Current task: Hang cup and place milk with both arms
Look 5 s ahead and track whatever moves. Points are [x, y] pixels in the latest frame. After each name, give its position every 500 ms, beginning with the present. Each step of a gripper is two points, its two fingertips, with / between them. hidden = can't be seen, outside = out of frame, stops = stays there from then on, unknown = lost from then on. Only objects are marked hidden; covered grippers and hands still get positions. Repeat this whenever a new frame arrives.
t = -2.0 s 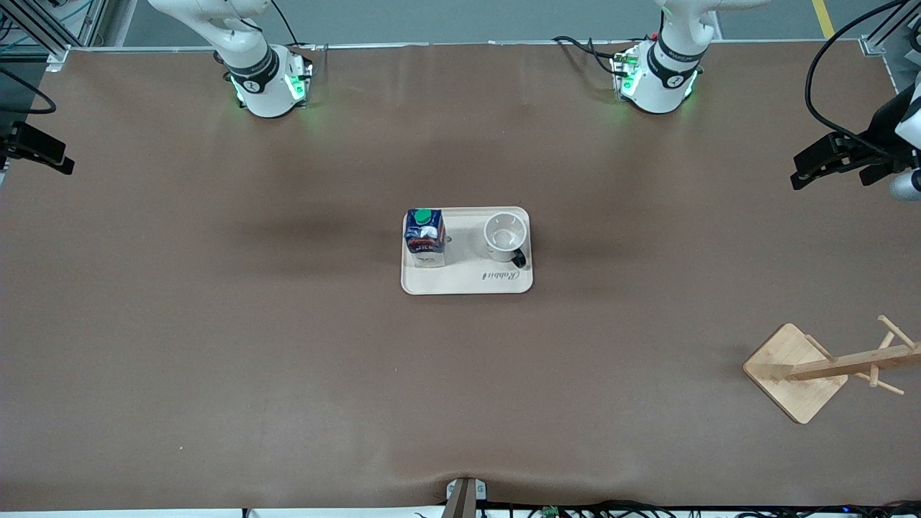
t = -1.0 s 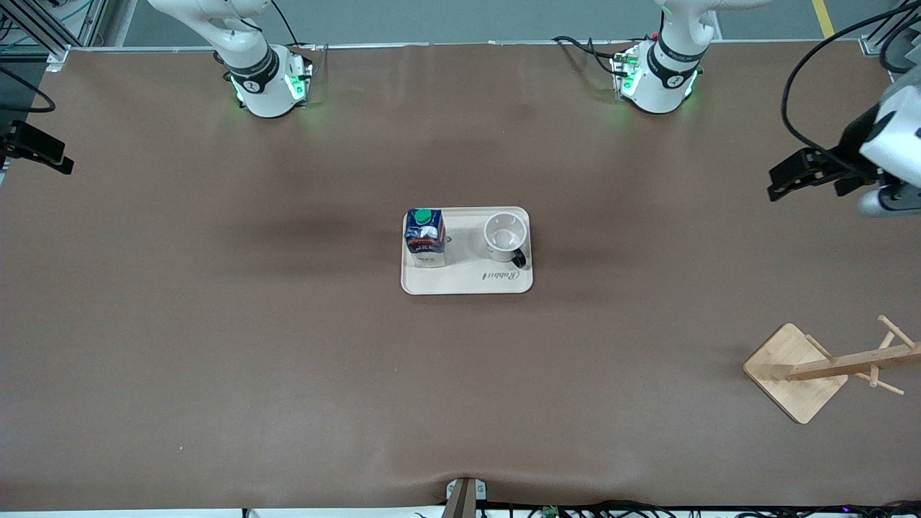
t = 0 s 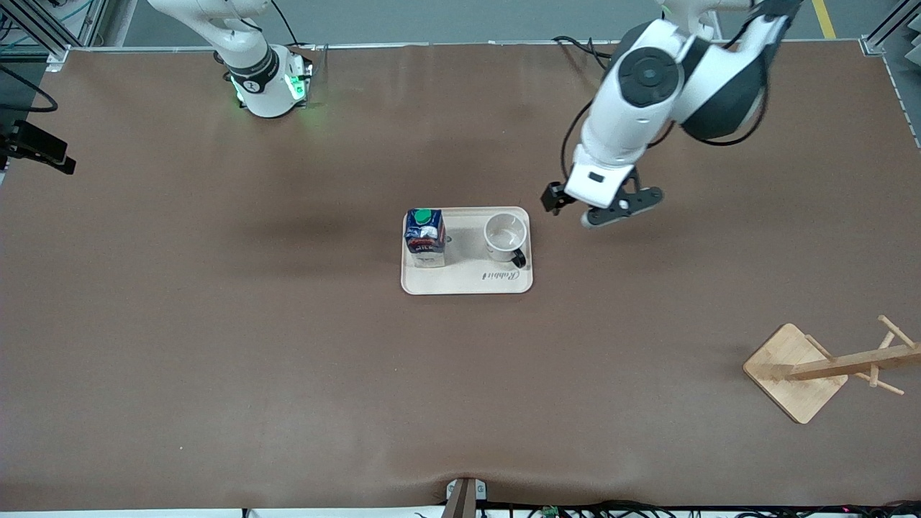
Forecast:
white smiley mug: [505, 237] [505, 237] [505, 239] [501, 241] [522, 255] [568, 270] [645, 273] [746, 260] [822, 256] [847, 274] [853, 286]
robot's left gripper: [557, 210]/[600, 195] [501, 200]/[537, 185] [498, 222]/[525, 208] [508, 229]/[520, 222] [514, 244]/[517, 243] [552, 252]/[555, 251] [669, 265]/[672, 264] [773, 247]/[778, 247] [856, 248]/[860, 248] [887, 276]/[892, 276] [883, 290]/[887, 291]
robot's right gripper: [8, 164]/[72, 168] [9, 164]/[73, 168] [8, 164]/[72, 168] [7, 164]/[72, 168] [8, 164]/[72, 168] [9, 165]/[73, 168] [12, 166]/[76, 169] [86, 199]/[145, 196] [155, 240]/[208, 230] [217, 244]/[265, 231] [343, 233]/[388, 220]

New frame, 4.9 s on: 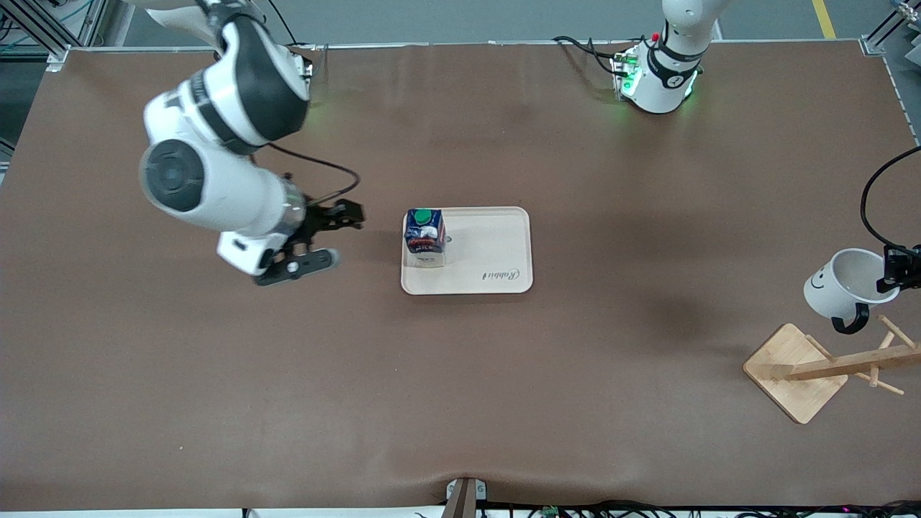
white smiley mug: [849, 286] [865, 285] [873, 293] [864, 333] [861, 344] [863, 336] [859, 344] [860, 340] [864, 331] [861, 338] [859, 341]
blue and white milk carton: [424, 237] [424, 237] [424, 238] [420, 245] [391, 246] [299, 257] [210, 277] [187, 276] [187, 271] stops
robot's left gripper: [882, 288]/[886, 289] [899, 287]/[903, 289] [911, 294]/[915, 295] [917, 301]/outside [882, 294]/outside [846, 266]/[903, 275] [828, 250]/[886, 255] [816, 250]/[872, 250] [800, 252]/[858, 253] [780, 248]/[843, 250] [782, 225]/[851, 226]
robot's right gripper: [314, 238]/[359, 223] [394, 214]/[438, 207] [411, 220]/[453, 220] [408, 228]/[437, 231] [378, 235]/[403, 239] [260, 252]/[287, 254] [157, 271]/[185, 271] [157, 269]/[183, 271] [154, 260]/[177, 262] [154, 259]/[179, 260] [151, 251]/[193, 254]

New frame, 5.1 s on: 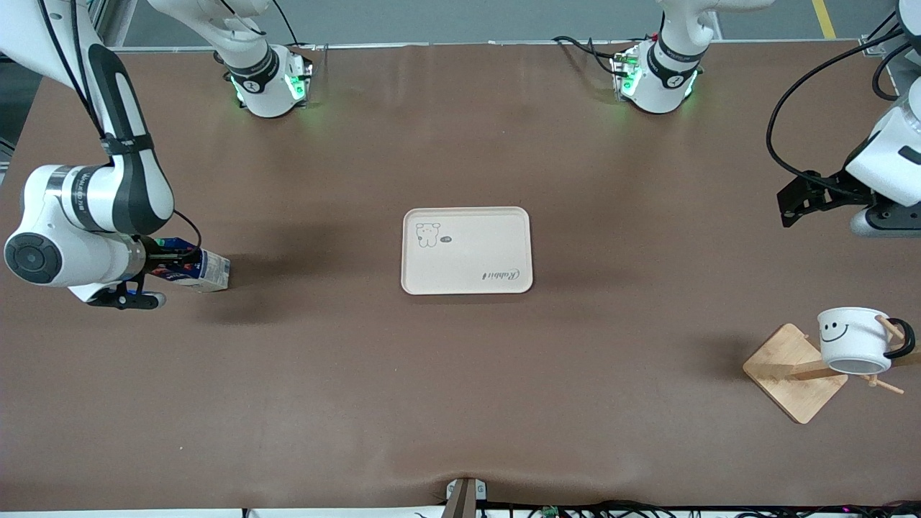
robot's left gripper: [786, 222]/[855, 222] [791, 202]/[860, 203] [794, 150]/[863, 151] [793, 134]/[861, 135] [788, 141]/[854, 141] [788, 139]/[854, 139] [785, 140]/[851, 140] [785, 140]/[851, 140] [785, 140]/[851, 140] [789, 139]/[854, 139] [792, 138]/[859, 138]
robot's right gripper: [151, 251]/[193, 254] [136, 256]/[181, 255] [108, 249]/[158, 249] [111, 249]/[161, 248] [115, 264]/[161, 263] [15, 208]/[75, 210] [20, 181]/[80, 183] [9, 176]/[70, 180] [6, 173]/[67, 178] [2, 173]/[64, 178] outside/[57, 177]

